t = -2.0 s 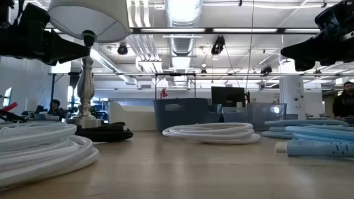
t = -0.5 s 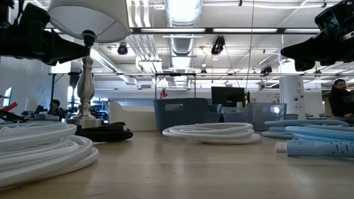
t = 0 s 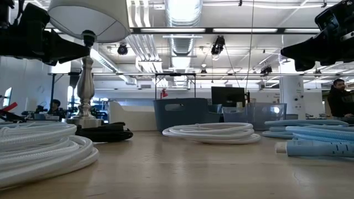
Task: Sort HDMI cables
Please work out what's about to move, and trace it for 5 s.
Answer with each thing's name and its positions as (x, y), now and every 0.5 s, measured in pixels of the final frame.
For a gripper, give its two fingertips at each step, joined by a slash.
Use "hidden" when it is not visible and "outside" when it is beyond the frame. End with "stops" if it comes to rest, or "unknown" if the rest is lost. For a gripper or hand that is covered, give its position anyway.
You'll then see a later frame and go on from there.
robot's left gripper: (88, 54)/(88, 53) (88, 54)/(88, 53) (88, 54)/(88, 53) (88, 54)/(88, 53) (88, 54)/(88, 53) (88, 54)/(88, 53) (88, 54)/(88, 53) (88, 54)/(88, 53) (88, 55)/(88, 50) (88, 57)/(88, 50) (89, 52)/(88, 44)
robot's right gripper: (282, 53)/(282, 53) (282, 53)/(282, 53) (282, 53)/(282, 53) (282, 53)/(282, 53) (282, 53)/(282, 53) (282, 53)/(282, 53) (282, 53)/(282, 53) (282, 53)/(282, 53) (284, 52)/(283, 52) (283, 49)/(283, 50) (283, 26)/(282, 26)

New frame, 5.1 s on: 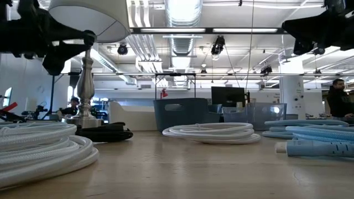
thick white braided cable coil: (39, 153) (39, 153) (39, 153) (39, 153) (39, 153) (43, 156) (77, 146) (170, 79) (181, 45) (158, 70) (142, 96)
robot's left gripper: (89, 48)/(86, 38) (92, 27)/(87, 13) (123, 16)/(119, 3) (131, 56)/(128, 48) (92, 99)/(80, 90) (75, 152)/(60, 152) (115, 125)/(114, 124) (180, 62)/(181, 61) (166, 30)/(167, 31) (147, 57)/(148, 58) (134, 80)/(135, 81)
robot's right gripper: (283, 26)/(282, 27) (278, 23)/(274, 28) (264, 47)/(261, 54) (259, 43)/(256, 49) (258, 43)/(255, 49) (255, 34)/(252, 39) (252, 22)/(249, 27) (252, 20)/(249, 25) (252, 20)/(249, 26) (251, 22)/(249, 27) (246, 42)/(245, 46)

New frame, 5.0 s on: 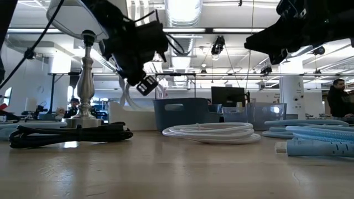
thick white braided cable coil: (142, 96) (139, 108) (138, 112) (138, 114) stops
white cable coil: (212, 133) (212, 133) (212, 133) (212, 133) (212, 133) (212, 133) (212, 133) (212, 133) (226, 130) (241, 128) (231, 116)
light blue braided cable coil: (324, 142) (324, 142) (324, 142) (324, 142) (324, 142) (324, 142) (324, 142) (324, 142) (330, 141) (336, 141) (341, 140)
robot's left gripper: (134, 80)/(135, 81) (131, 95)/(132, 96) (129, 93)/(134, 97) (147, 84)/(153, 88) (189, 72)/(194, 71) (170, 103)/(178, 100) (165, 119)/(173, 114) (172, 131)/(181, 126) (181, 140)/(185, 138) (196, 123)/(197, 122) (194, 88)/(195, 88)
robot's right gripper: (246, 42)/(245, 46) (243, 45)/(242, 48) (243, 45)/(242, 48) (242, 41)/(241, 42) (239, 31)/(238, 32) (238, 27)/(237, 28) (238, 25)/(237, 26) (238, 23)/(237, 24) (238, 24)/(237, 26) (238, 24)/(237, 26) (238, 28)/(237, 30)

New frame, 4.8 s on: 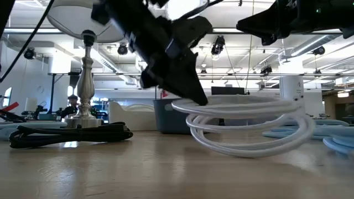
white cable coil: (246, 125) (202, 99) (169, 80) (153, 72) (145, 82) (138, 96) (136, 102) (136, 109) stops
robot's left gripper: (202, 100)/(203, 100) (178, 65)/(178, 66) (161, 50)/(161, 50) (145, 41)/(145, 41) (135, 59)/(135, 59) (132, 79)/(132, 80) (128, 83)/(129, 86) (127, 81)/(130, 89) (137, 74)/(142, 82) (142, 76)/(147, 83) (155, 72)/(161, 77)
robot's right gripper: (238, 26)/(237, 28) (239, 31)/(238, 33) (239, 33)/(238, 36) (241, 40)/(240, 42) (243, 48)/(242, 50) (244, 54)/(243, 56) (245, 55)/(244, 57) (243, 52)/(242, 53) (233, 42)/(233, 44) (243, 55)/(243, 58) (261, 76)/(264, 79)

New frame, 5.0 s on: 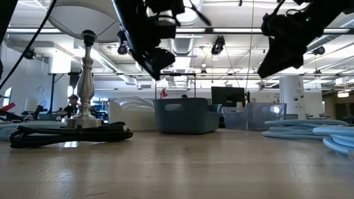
pale blue cable coil: (305, 129) (305, 129) (305, 129) (305, 129) (297, 131) (287, 131) (277, 132) (266, 131) (253, 129) (252, 110) (255, 88)
robot's left gripper: (153, 72)/(159, 77) (180, 63)/(186, 67) (182, 63)/(188, 67) (183, 63)/(189, 66) (183, 62)/(190, 66) (182, 64)/(188, 68) stops
robot's right gripper: (260, 75)/(262, 78) (282, 101)/(286, 103) (281, 112)/(283, 117) (272, 109)/(275, 115) (267, 123)/(270, 128) (243, 113)/(246, 119) (248, 124)/(251, 129) (235, 130)/(235, 132) (248, 122)/(248, 122) (251, 85)/(251, 85) (257, 58)/(257, 58)

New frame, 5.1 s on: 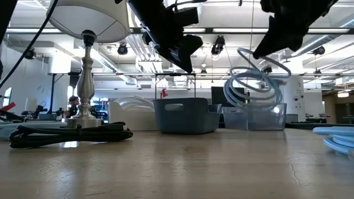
pale blue cable coil: (256, 83) (261, 71) (267, 76) (266, 90) (266, 96) (269, 111) (269, 114) stops
clear plastic bin: (254, 117) (254, 117) (254, 117) (254, 117) (256, 117) (261, 117) stops
robot's left gripper: (183, 66)/(189, 70) (183, 67)/(190, 70) (184, 66)/(191, 69) (185, 65)/(192, 68) (186, 65)/(193, 67) (186, 65)/(193, 67) (185, 67)/(192, 70) (186, 55)/(193, 57) (128, 76)/(130, 73) (85, 125)/(84, 125) (99, 142)/(101, 142)
robot's right gripper: (255, 56)/(255, 57) (254, 50)/(254, 50) (260, 67)/(260, 67) (253, 77)/(253, 77) (253, 82)/(253, 82) (249, 96)/(252, 95) (231, 91)/(234, 90) (246, 85)/(249, 85) (244, 74)/(246, 74) (243, 76)/(245, 76) (239, 72)/(240, 72)

